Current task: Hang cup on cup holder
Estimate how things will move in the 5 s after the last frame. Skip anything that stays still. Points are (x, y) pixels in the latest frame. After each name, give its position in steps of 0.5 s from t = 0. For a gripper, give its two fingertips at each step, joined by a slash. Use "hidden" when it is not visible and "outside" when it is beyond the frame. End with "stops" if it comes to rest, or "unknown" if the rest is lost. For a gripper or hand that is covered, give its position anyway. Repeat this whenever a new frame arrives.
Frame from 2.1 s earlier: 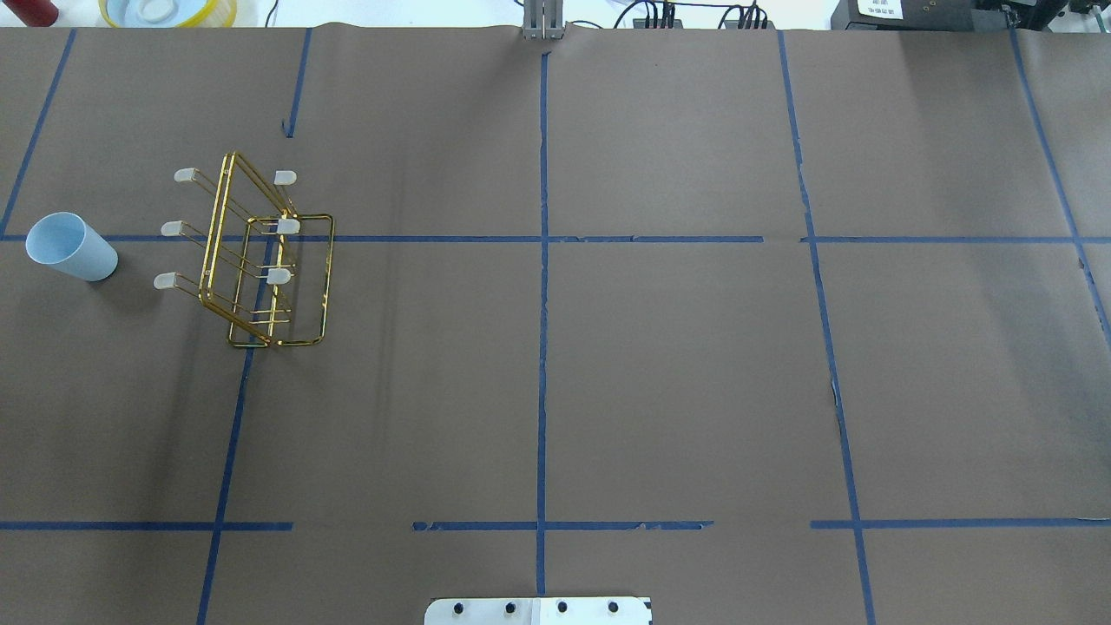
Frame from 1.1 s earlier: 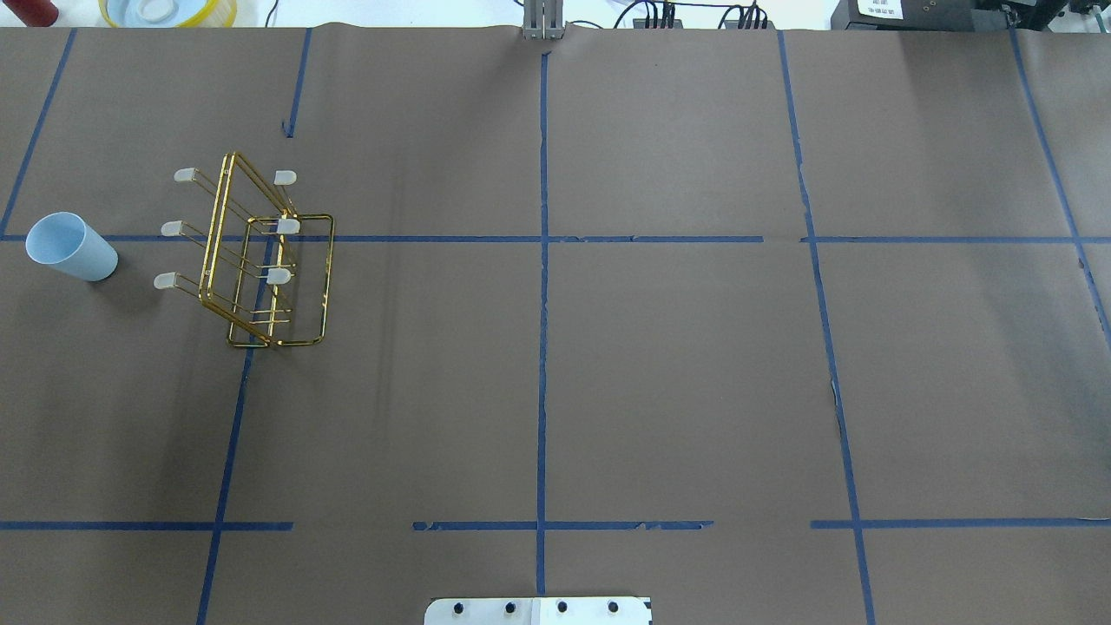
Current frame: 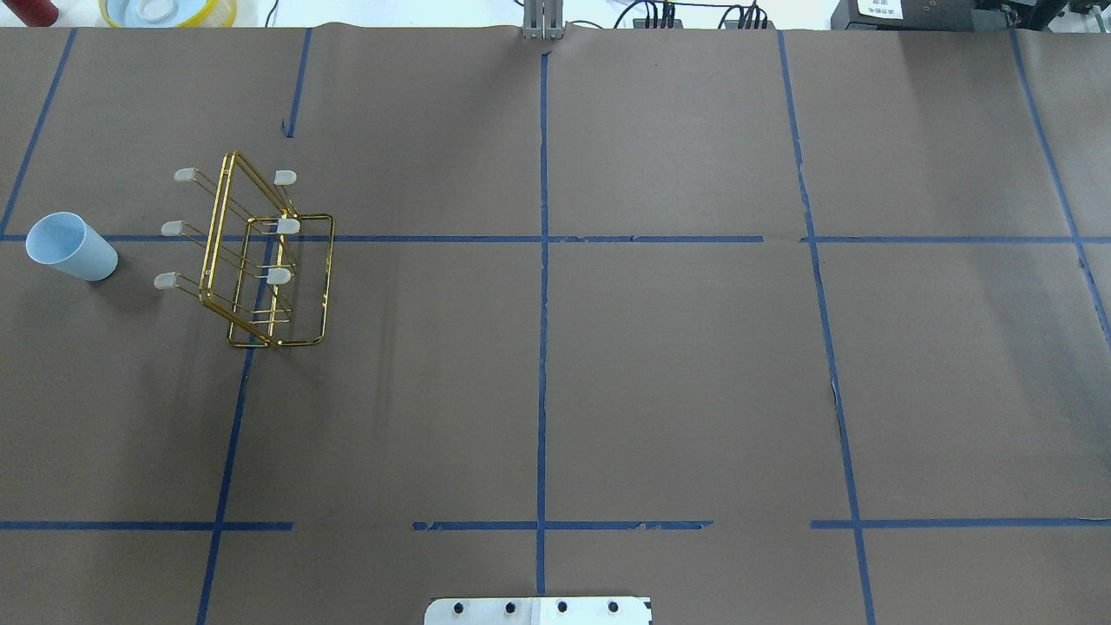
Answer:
robot's left gripper: outside outside outside/(42, 242) outside/(66, 240) (20, 281)/(86, 259) (20, 281)/(84, 256) (17, 269)/(82, 245) (32, 263)/(97, 241) (49, 263)/(112, 241) (57, 267)/(119, 245) (53, 271)/(115, 249)

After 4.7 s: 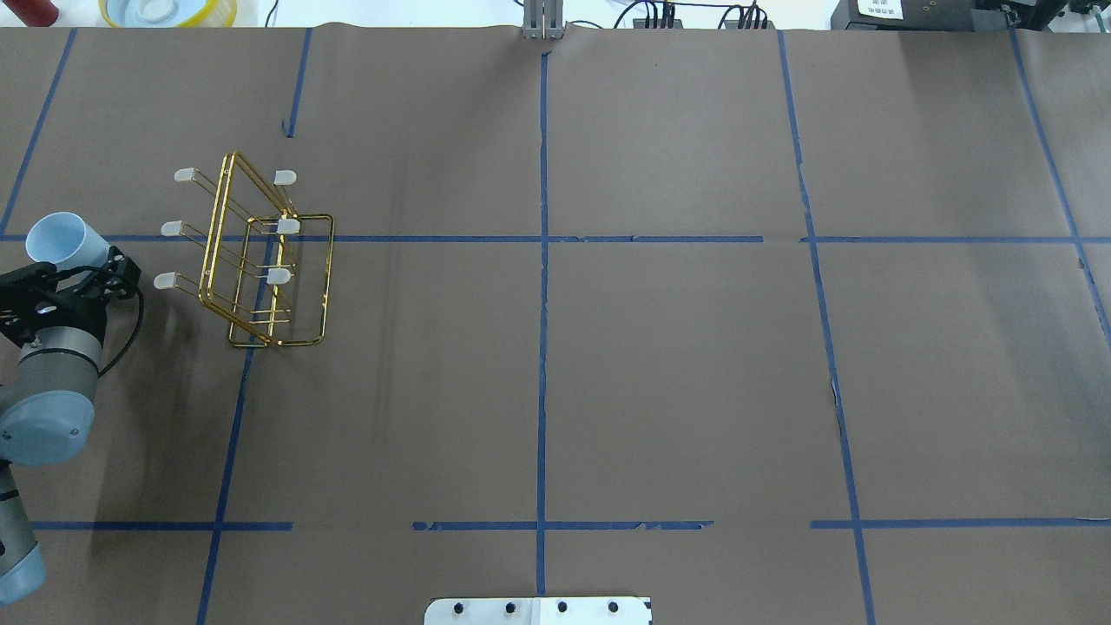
light blue cup: (71, 246) (70, 246) (69, 246) (68, 246) (67, 246) (62, 246) (53, 239) (36, 202) (20, 185) (7, 174) (5, 165)
robot's left gripper: (56, 269)/(117, 247) (50, 272)/(112, 250) (49, 271)/(111, 249) (50, 267)/(112, 245) (46, 263)/(108, 240) (43, 260)/(104, 237) (48, 249)/(93, 232) (27, 216)/(73, 199) (26, 190)/(66, 169) outside/(15, 147) outside

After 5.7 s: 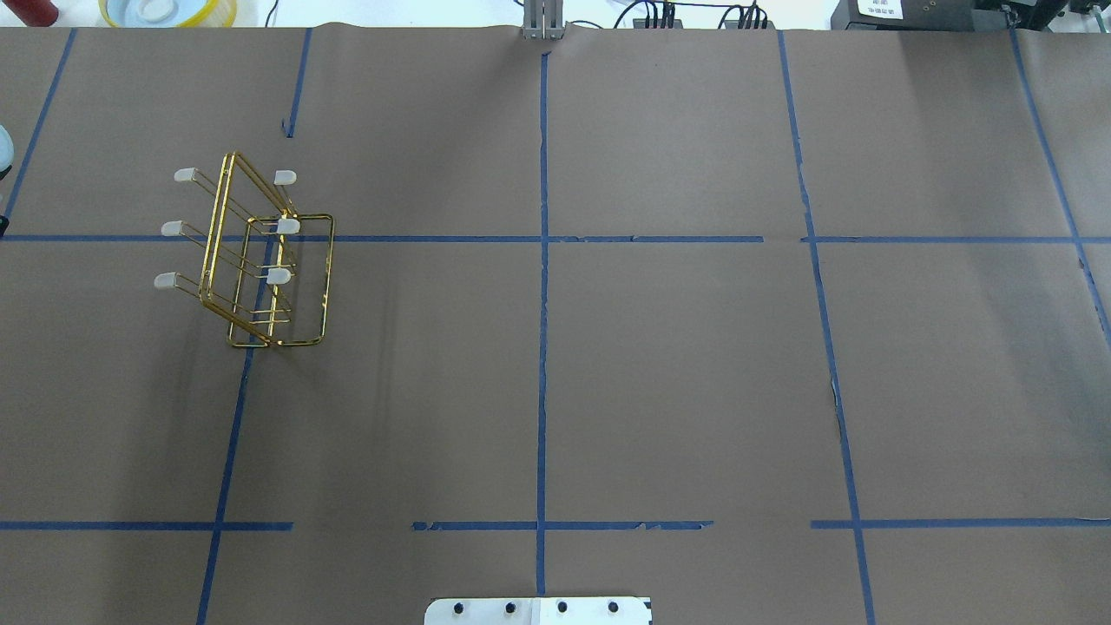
light blue cup: (2, 151) (3, 168) (5, 186) (21, 209) (52, 238) (83, 267) (105, 266) (119, 264) (114, 257) (123, 252) (139, 253)
robot's left gripper: (1, 157)/outside outside (0, 168)/outside (29, 199)/outside (85, 229)/(21, 213) (114, 255)/(55, 244) (137, 255)/(79, 245) (149, 251)/(91, 241) (143, 245)/(83, 236) (160, 233)/(101, 225) (174, 235)/(116, 227)

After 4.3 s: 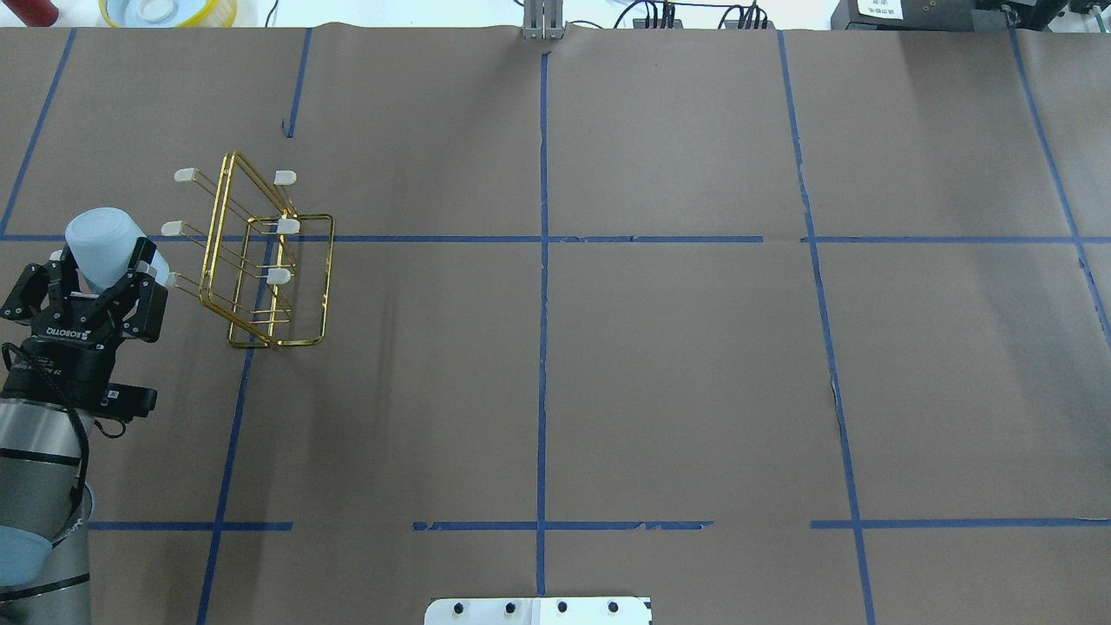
light blue cup: (116, 252) (133, 253) (146, 255) (164, 273) (188, 299) stops
robot's left gripper: (148, 237)/(89, 228) (172, 233)/(114, 225) (177, 237)/(119, 229) (183, 240)/(121, 231) (188, 239)/(108, 227) (164, 226)/(75, 204) (143, 234)/(45, 198) (133, 234)/(37, 186) (111, 209)/(28, 160) (55, 161)/outside outside

